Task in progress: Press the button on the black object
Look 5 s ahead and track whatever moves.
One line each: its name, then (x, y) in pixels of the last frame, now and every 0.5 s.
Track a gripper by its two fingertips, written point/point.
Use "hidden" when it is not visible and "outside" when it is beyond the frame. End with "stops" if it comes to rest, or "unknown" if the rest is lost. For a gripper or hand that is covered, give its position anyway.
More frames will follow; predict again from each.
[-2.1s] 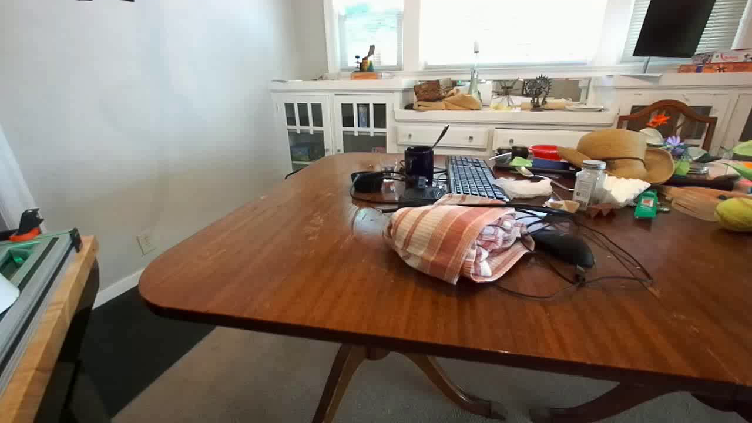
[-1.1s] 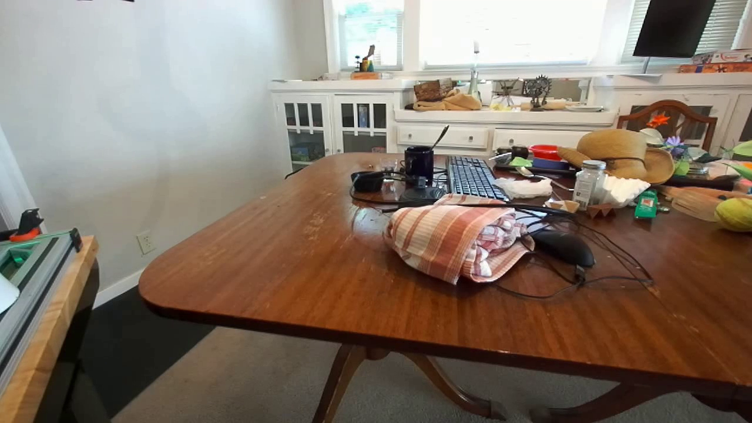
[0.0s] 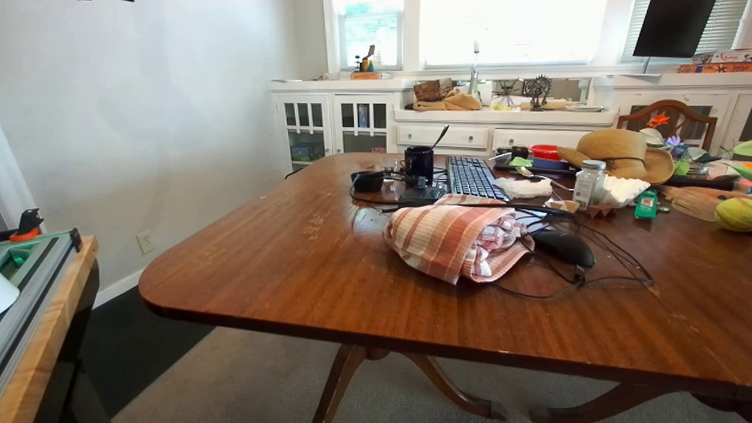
gripper: outside outside/(152, 0) outside/(247, 3) (326, 19)/(328, 24) (367, 60)/(367, 60) (371, 98)/(372, 98) (371, 106)/(372, 106) (395, 135)/(395, 134) (415, 158)/(415, 158) (420, 172)/(420, 172) (420, 175)/(420, 175)

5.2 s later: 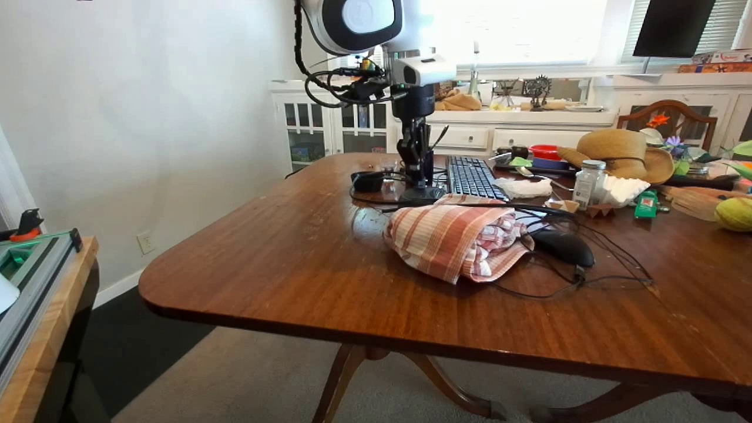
gripper: (418, 180)/(418, 180) (413, 192)/(413, 192) (418, 190)/(418, 190) (418, 195)/(418, 194) (418, 196)/(418, 196) (420, 195)/(420, 195) (423, 199)/(423, 198) (423, 199)/(423, 199) (422, 198)/(422, 198) (429, 185)/(429, 185) (406, 178)/(407, 171)

